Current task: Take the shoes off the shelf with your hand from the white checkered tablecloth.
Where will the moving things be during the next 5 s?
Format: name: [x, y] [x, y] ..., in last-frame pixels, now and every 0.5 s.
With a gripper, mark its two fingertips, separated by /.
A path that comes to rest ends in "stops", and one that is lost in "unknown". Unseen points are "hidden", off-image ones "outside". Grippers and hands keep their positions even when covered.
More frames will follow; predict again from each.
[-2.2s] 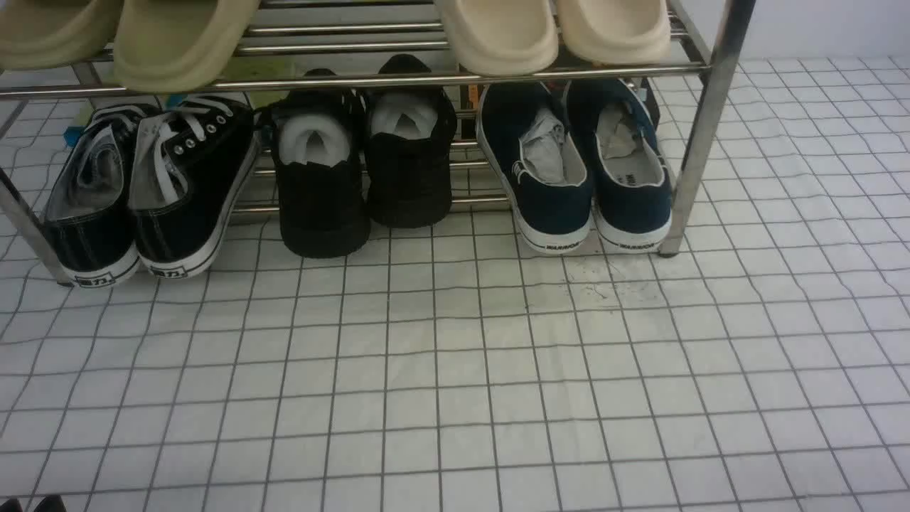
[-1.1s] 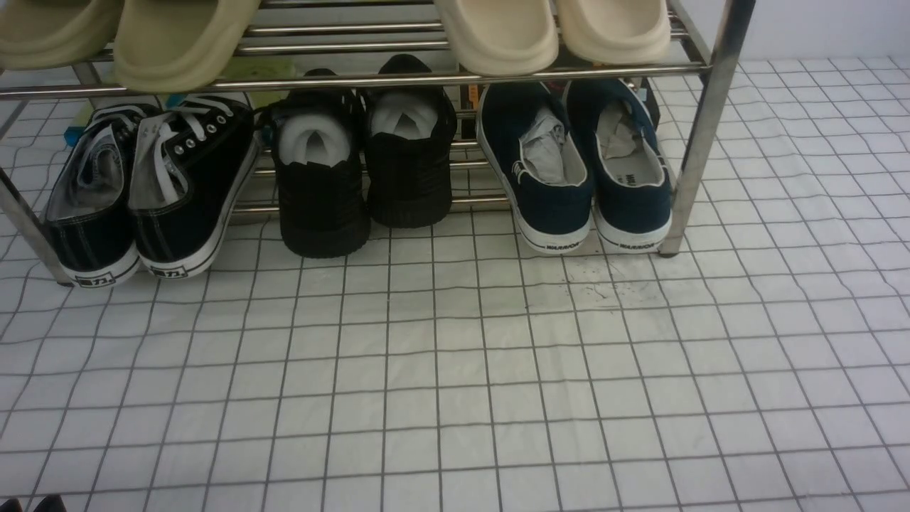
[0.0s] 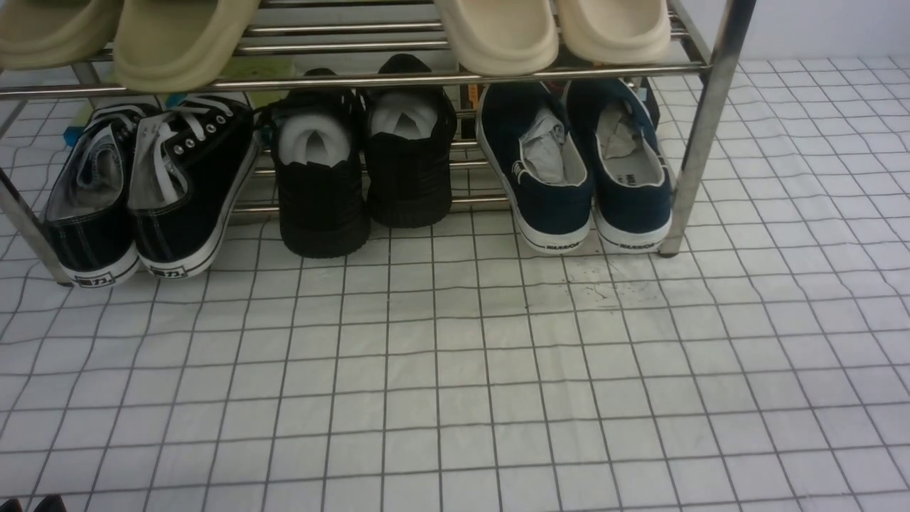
navy slip-on shoe: [536, 165] [536, 165] [536, 165] [537, 164] [552, 180] [559, 227] [554, 288] [536, 318] [510, 328] [483, 337] [483, 337]
navy slip-on shoe: [621, 162] [621, 162] [621, 162] [621, 162] [621, 162] [621, 162] [621, 162] [621, 162] [621, 162] [621, 162] [627, 205]
robot's right gripper: outside [663, 274]/[665, 274] [517, 183]/[536, 171] [507, 189]/[538, 169] [535, 179]/[541, 176] [579, 286]/[586, 281] [540, 309]/[547, 306] [498, 351]/[514, 345] [533, 211]/[583, 190] [573, 141]/[621, 127] [584, 192]/[610, 181]

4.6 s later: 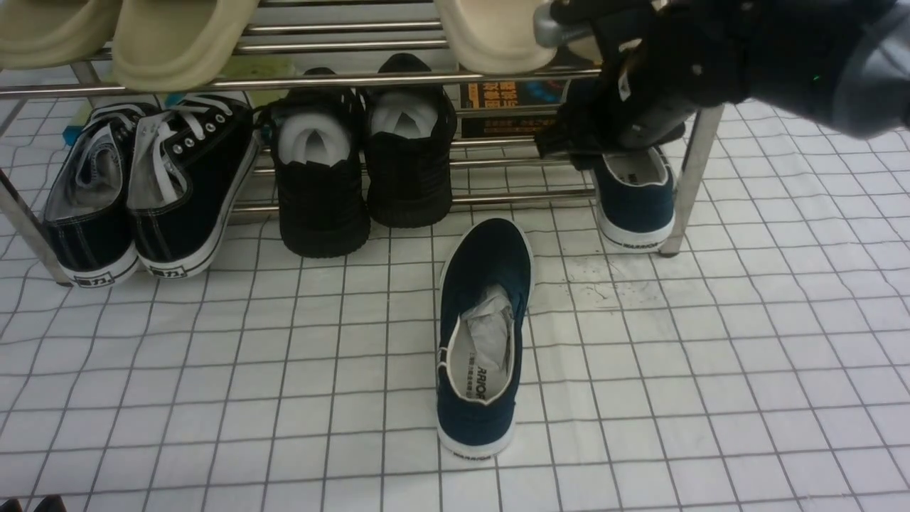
navy slip-on shoe: [621, 162] [628, 216] [636, 270] [630, 306] [604, 314] [579, 321] stops
robot's right gripper: [574, 153]/[621, 138] [595, 191]/[607, 186] [648, 267]/[652, 266] [600, 314]/[603, 313] [571, 308]/[576, 306] [570, 286]/[606, 273] [874, 191]/[874, 191] [801, 323]/[801, 323] [796, 336]/[797, 335] outside outside

